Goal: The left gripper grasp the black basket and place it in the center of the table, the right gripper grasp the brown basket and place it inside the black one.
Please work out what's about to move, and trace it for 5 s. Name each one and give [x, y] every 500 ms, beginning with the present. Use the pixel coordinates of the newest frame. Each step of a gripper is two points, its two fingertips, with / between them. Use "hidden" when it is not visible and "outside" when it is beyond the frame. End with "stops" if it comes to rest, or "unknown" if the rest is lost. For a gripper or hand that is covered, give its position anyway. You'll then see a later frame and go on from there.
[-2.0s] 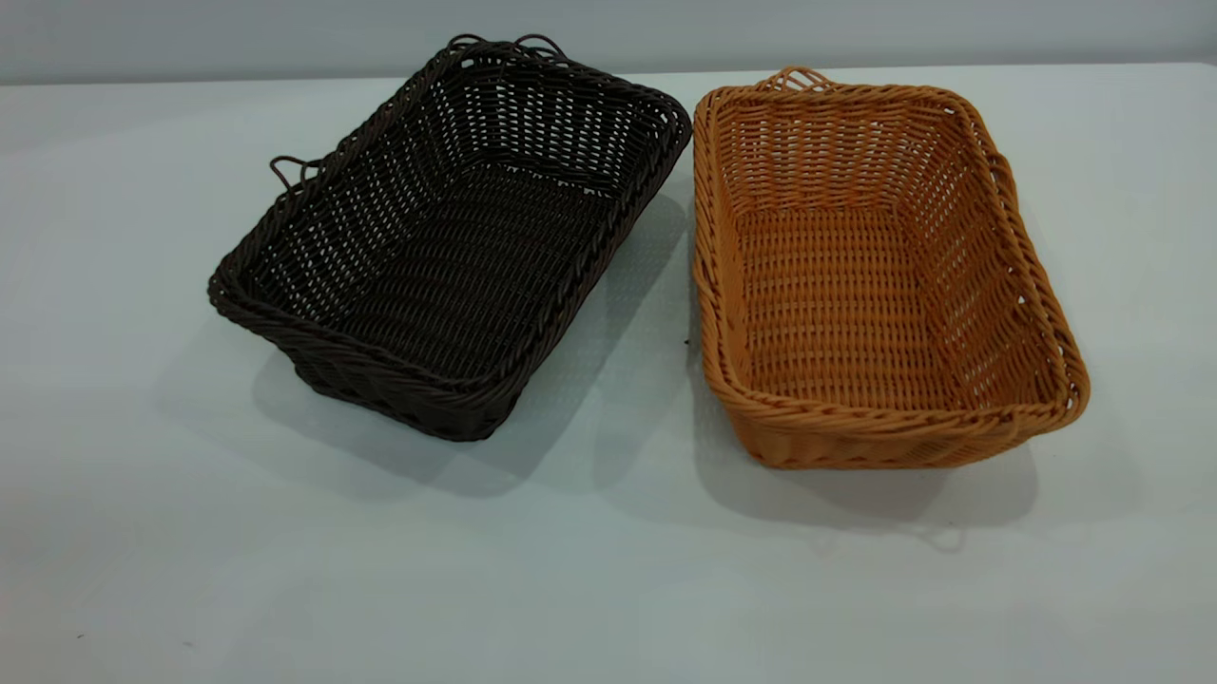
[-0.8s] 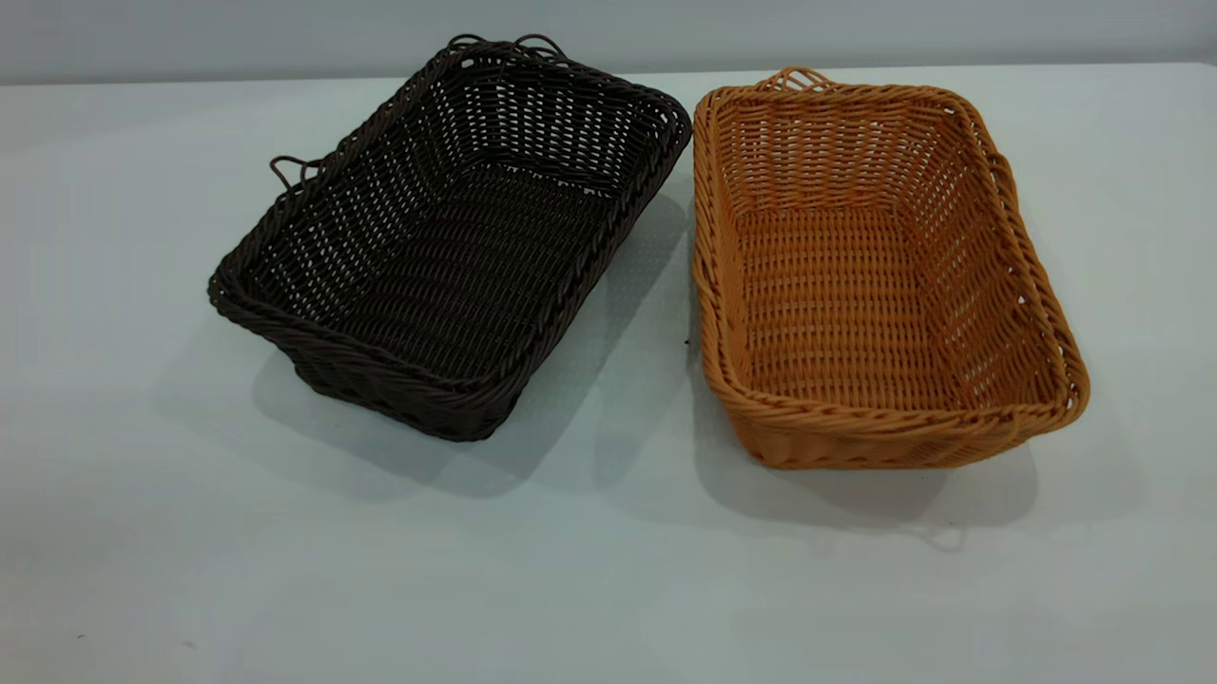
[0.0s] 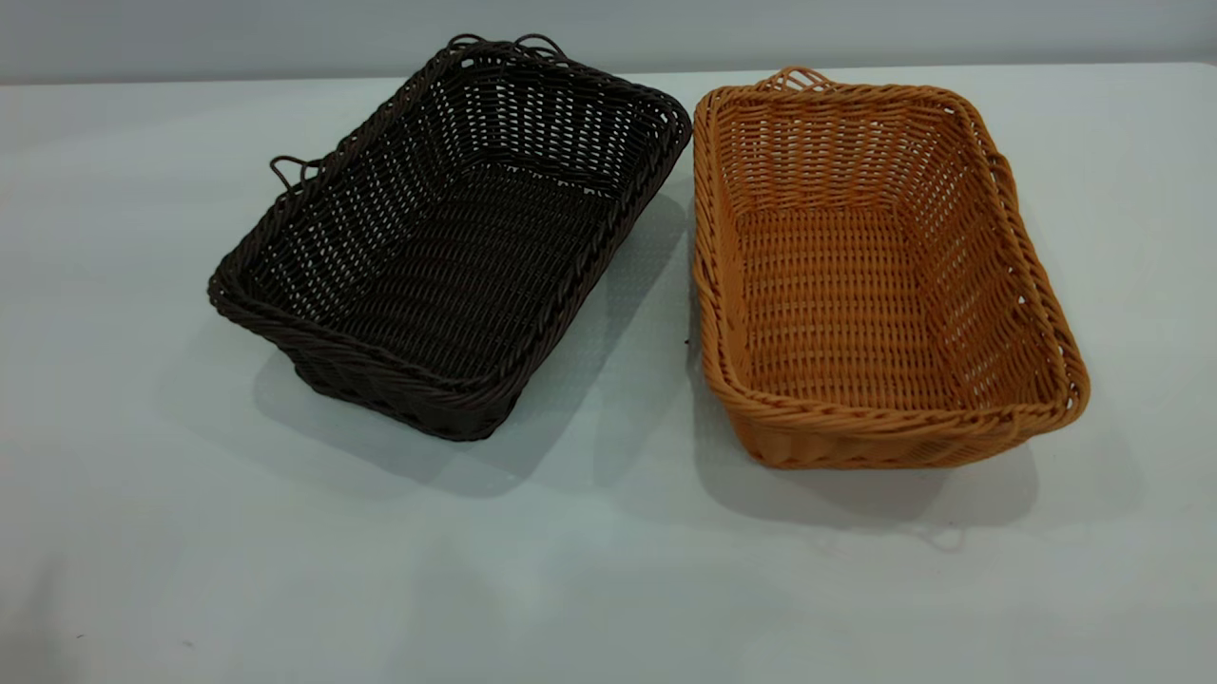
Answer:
black wicker basket: [453, 243] [453, 243] [453, 243] [454, 243] [441, 213] [393, 132] [390, 141] [386, 151] [563, 300] [635, 353] [635, 338]
brown wicker basket: [879, 277] [879, 277] [879, 277] [879, 277] [879, 277] [897, 250] [962, 150] [1027, 50] [1051, 19] [1046, 15] [1040, 13]
left gripper: outside outside [338, 74]/[243, 51] [384, 180]/[313, 158] [356, 181]/[324, 174] [301, 94]/[274, 85] [310, 79]/[288, 65] [318, 63]/[303, 44] [511, 206]/[515, 183] [584, 253]/[594, 230] [601, 224]/[643, 213]
right gripper: outside outside outside outside [1064, 267]/[1096, 309] [867, 333]/[957, 452] [981, 267]/[1045, 343] [1095, 202]/[1134, 233] [1152, 150]/[1183, 175] [1156, 142]/[1188, 167] [1152, 136]/[1186, 161]

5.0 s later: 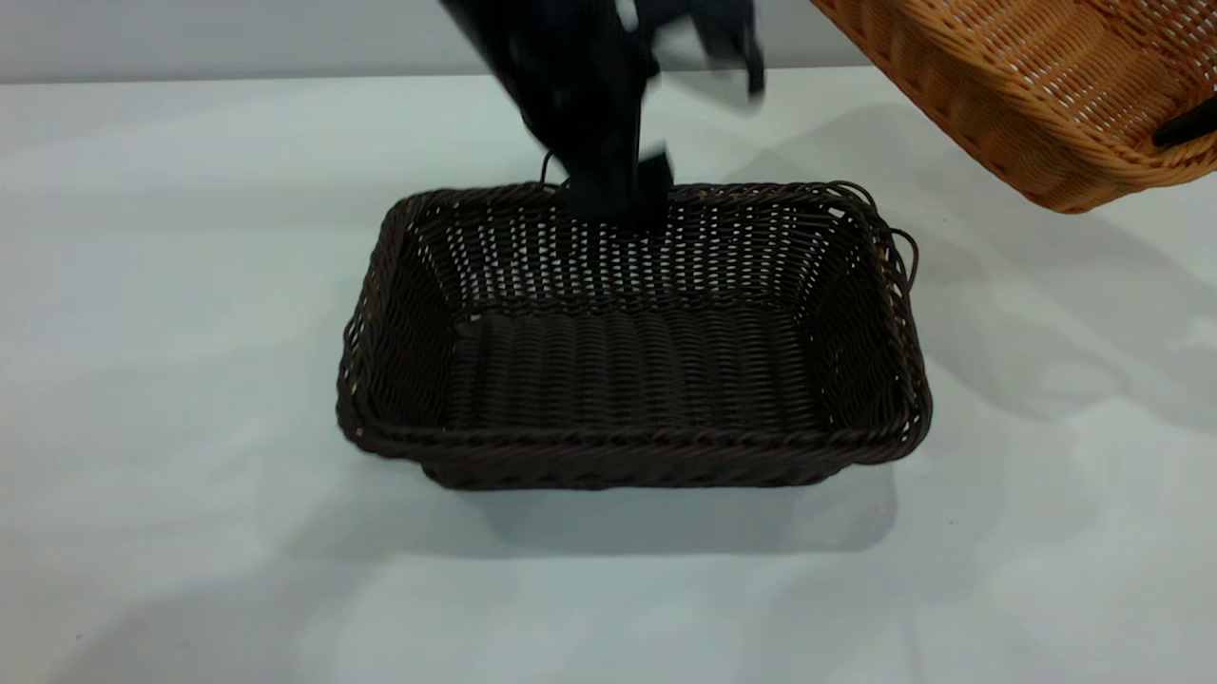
brown wicker basket: [1044, 13] [978, 15] [709, 174] [638, 256] [639, 289] stops
right gripper: [1152, 139]/[1187, 163] [1134, 115]/[1172, 144] [958, 237]/[1020, 230] [875, 273]/[950, 252] [856, 268]/[961, 258] [858, 226]/[981, 232] outside outside outside outside outside

